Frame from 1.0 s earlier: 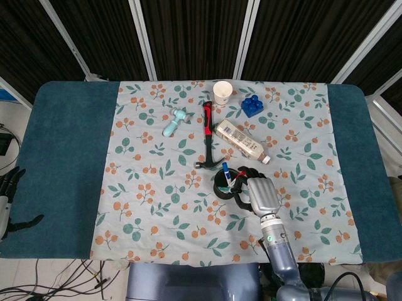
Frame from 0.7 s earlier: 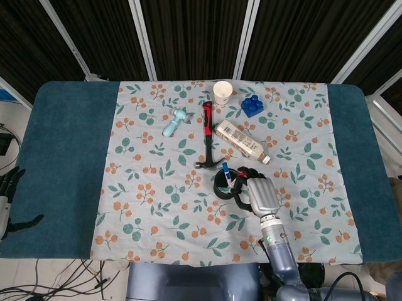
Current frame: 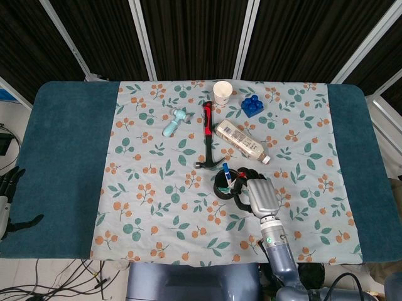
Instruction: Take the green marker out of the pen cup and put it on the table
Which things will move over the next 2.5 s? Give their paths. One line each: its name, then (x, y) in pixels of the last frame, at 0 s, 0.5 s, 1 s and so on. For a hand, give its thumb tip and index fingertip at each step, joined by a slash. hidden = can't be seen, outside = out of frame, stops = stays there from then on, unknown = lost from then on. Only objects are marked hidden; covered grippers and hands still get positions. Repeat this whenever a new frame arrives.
green marker with black cap: (229, 191) (233, 186) (251, 169) (276, 173) (278, 208) (278, 208)
right robot hand: (235, 194)/(234, 191) (239, 190)/(238, 186) (259, 176)/(258, 171) (279, 181)/(279, 176) (283, 191)/(288, 159) (316, 226)/(319, 179)

